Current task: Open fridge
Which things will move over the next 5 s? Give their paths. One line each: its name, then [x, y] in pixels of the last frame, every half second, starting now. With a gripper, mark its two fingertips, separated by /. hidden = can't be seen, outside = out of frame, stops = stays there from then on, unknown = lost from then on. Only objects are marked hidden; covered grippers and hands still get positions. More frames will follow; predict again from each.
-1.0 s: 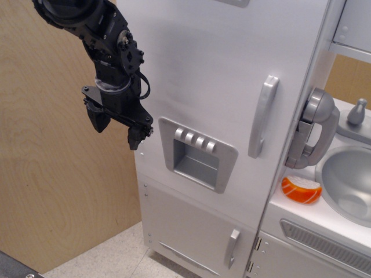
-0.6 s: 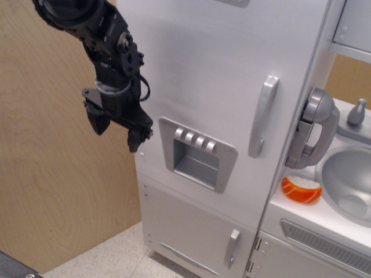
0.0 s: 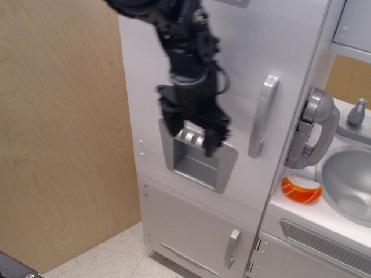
white fridge door with dispenser: [211, 101] [211, 101] [211, 101] [211, 101] [211, 101] [202, 107] [194, 110] [194, 110] [194, 110] [191, 111] [188, 112]
black robot gripper: [174, 136]/[209, 156] [223, 142]/[262, 165] [228, 125]/[271, 144] [240, 120]/[268, 132] [248, 124]/[263, 130] [218, 143]/[231, 152] [174, 152]/[208, 171] [211, 190]/[249, 223] [282, 203]/[322, 242] [264, 191]/[303, 228] [246, 180]/[283, 214]

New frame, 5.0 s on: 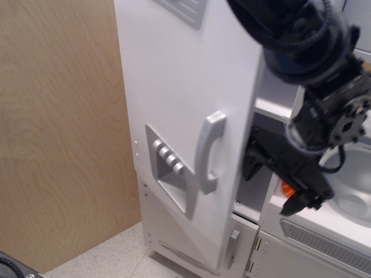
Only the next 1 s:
white fridge door with dispenser: [188, 112] [155, 123] [121, 136]
black robot gripper: [246, 180]/[283, 214] [192, 181]/[228, 217] [139, 188]/[174, 226]

